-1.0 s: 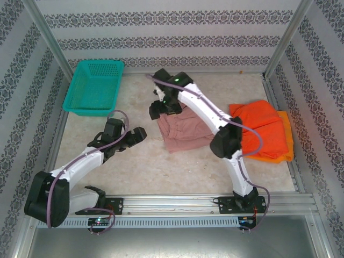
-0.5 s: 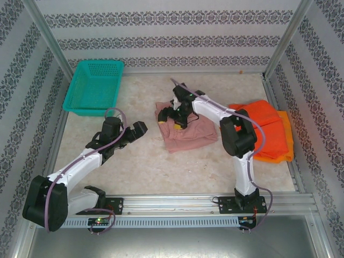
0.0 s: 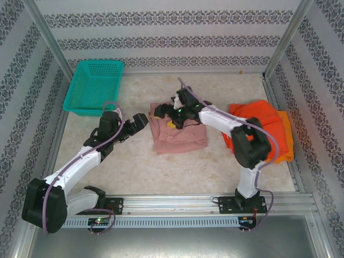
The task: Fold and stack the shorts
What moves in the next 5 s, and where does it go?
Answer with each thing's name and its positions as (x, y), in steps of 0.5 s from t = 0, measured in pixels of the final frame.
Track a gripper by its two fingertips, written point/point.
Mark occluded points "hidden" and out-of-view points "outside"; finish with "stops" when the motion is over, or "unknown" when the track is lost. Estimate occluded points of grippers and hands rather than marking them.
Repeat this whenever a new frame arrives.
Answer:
pink shorts: (180, 125) (180, 125) (180, 125) (180, 125) (186, 123) (207, 118) (228, 114) (240, 118) (252, 122) stops
robot's left gripper: (135, 127)/(147, 119) (159, 120)/(170, 112) (162, 128)/(173, 120) (161, 128)/(173, 120) (154, 122)/(167, 115) (150, 124)/(164, 118) (150, 125)/(163, 119) (150, 125)/(163, 119) (150, 126)/(163, 119) (139, 122)/(154, 117) (110, 124)/(129, 119)
robot's right gripper: (155, 116)/(167, 124) (195, 100)/(210, 106) (195, 118)/(208, 123) (191, 124)/(196, 125) (203, 117)/(204, 117) (222, 106)/(223, 106) (237, 101)/(237, 101) (259, 95)/(259, 95) (277, 107)/(281, 106) (241, 99)/(262, 103) (220, 122)/(236, 130)

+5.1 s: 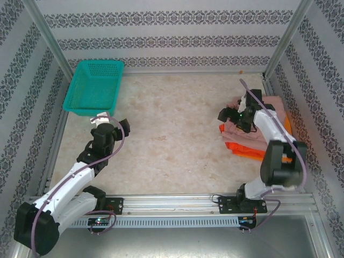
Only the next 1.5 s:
robot's left gripper: (103, 126)/(123, 121) (89, 136)/(108, 131) (96, 127)/(115, 125) (98, 119)/(116, 118)
robot's right gripper: (221, 119)/(236, 127) (224, 124)/(241, 126) (221, 118)/(239, 118) (222, 117)/(239, 117)

